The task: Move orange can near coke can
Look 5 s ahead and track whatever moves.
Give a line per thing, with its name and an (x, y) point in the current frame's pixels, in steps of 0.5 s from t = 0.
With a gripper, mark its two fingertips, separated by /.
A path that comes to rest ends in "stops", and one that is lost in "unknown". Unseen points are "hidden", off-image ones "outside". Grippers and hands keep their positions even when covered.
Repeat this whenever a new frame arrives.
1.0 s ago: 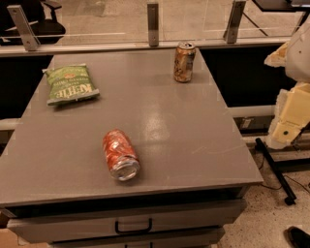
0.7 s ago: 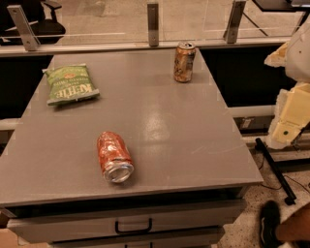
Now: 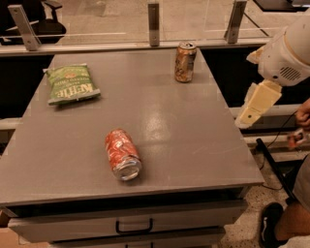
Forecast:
orange can: (185, 62) (185, 62) (185, 62) (185, 62) (185, 62) (185, 62) (182, 62) (178, 58) (176, 47) (173, 52) (169, 59)
robot gripper: (240, 124)/(248, 58) (221, 107)/(238, 51) (213, 99)/(232, 48) (198, 88)/(215, 49) (182, 78)/(198, 49) (171, 75)/(187, 50) (168, 69)/(181, 51) (167, 60)/(176, 48) (165, 51)/(173, 38) (162, 57)/(171, 42) (157, 65)/(166, 47)

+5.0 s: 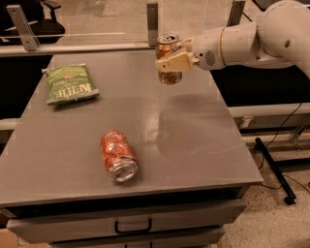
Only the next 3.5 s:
orange can: (169, 59) (167, 79) (162, 98) (155, 114) (148, 122) (147, 125) stops
robot gripper: (157, 65)/(166, 47) (156, 85)/(165, 66) (151, 105)/(161, 84) (145, 121)/(154, 98) (137, 129)/(146, 106) (141, 137)/(152, 104) (157, 148)/(174, 94) (199, 112)/(223, 56)

